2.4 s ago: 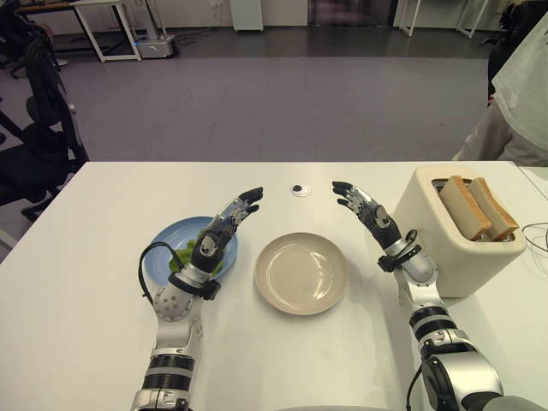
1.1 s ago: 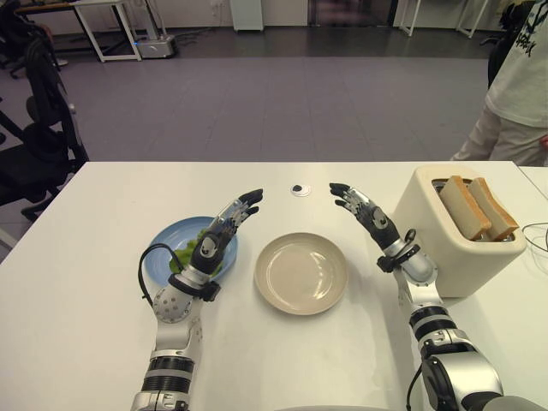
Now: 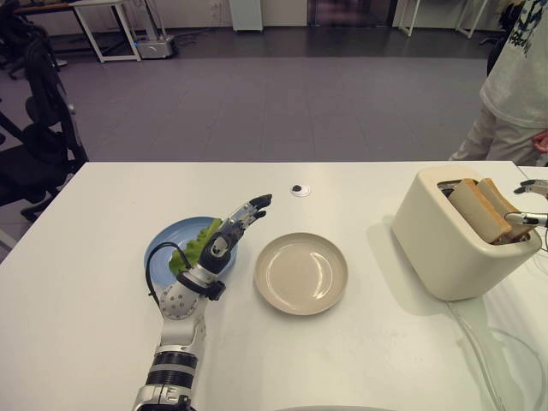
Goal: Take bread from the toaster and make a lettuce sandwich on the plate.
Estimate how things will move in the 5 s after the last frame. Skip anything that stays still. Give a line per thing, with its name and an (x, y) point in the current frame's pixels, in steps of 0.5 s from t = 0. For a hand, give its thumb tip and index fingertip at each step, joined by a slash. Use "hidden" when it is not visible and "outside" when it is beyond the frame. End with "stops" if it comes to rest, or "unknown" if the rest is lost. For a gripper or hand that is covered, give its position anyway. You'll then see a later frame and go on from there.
slice of bread: (501, 215) (500, 215) (504, 150) (359, 215) (314, 250) (305, 269) (303, 272) (303, 273) (306, 275) stops
green lettuce leaf: (196, 250) (196, 250) (196, 250) (196, 250) (195, 247) (195, 244) (202, 231) (246, 240) (307, 270) stops
left robot hand: (241, 228)/(271, 197) (241, 228)/(271, 197) (243, 228)/(273, 198) (228, 220)/(257, 185) (208, 238)/(225, 209) (187, 263)/(191, 242) (182, 251)/(185, 233) (220, 253)/(225, 234) (285, 285)/(290, 249) (294, 289)/(295, 242) (297, 289)/(296, 239)
right robot hand: (505, 218)/(515, 192) (509, 218)/(510, 198) outside (331, 217)/(328, 204) (326, 222)/(316, 208) (319, 228)/(301, 213) (322, 224)/(302, 207) (326, 218)/(307, 198) (327, 215)/(308, 195) (410, 192)/(397, 146) (476, 179)/(470, 125)

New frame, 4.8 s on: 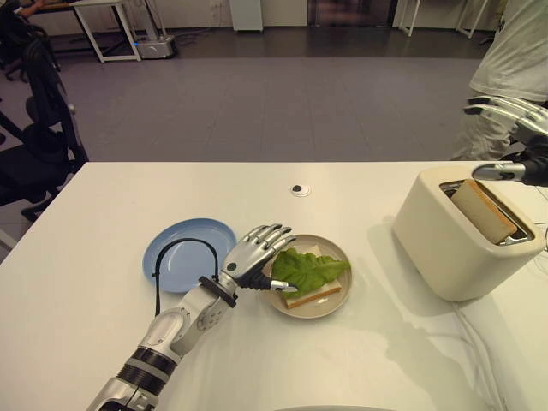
slice of bread: (307, 277) (307, 277) (306, 277) (307, 277) (310, 277) (312, 278) (310, 278) (308, 278) (308, 268) (309, 243) (309, 223)
slice of bread: (481, 216) (481, 208) (480, 191) (413, 196) (316, 258) (311, 266) (308, 268) (305, 267) (305, 257) (306, 233) (307, 214)
green lettuce leaf: (308, 271) (308, 271) (308, 271) (308, 271) (312, 272) (314, 273) (312, 274) (309, 274) (310, 264) (311, 240) (312, 222)
beige plate: (306, 276) (306, 276) (305, 276) (306, 276) (309, 276) (312, 277) (310, 277) (307, 277) (308, 268) (309, 244) (310, 224)
left robot hand: (297, 289)/(296, 239) (296, 289)/(295, 239) (295, 287)/(293, 237) (282, 277)/(279, 219) (277, 284)/(279, 218) (290, 317)/(304, 257) (293, 328)/(312, 262) (292, 327)/(306, 273) (276, 310)/(276, 294) (262, 277)/(276, 242) (252, 251)/(277, 201)
right robot hand: (473, 174)/(464, 110) (480, 188)/(479, 148) (490, 186)/(494, 165) (431, 181)/(427, 163) (320, 237)/(307, 222) (310, 237)/(298, 223) (333, 262)/(317, 249) (366, 321)/(349, 302) (355, 307)/(344, 291) (355, 250)/(341, 230) (355, 204)/(338, 182)

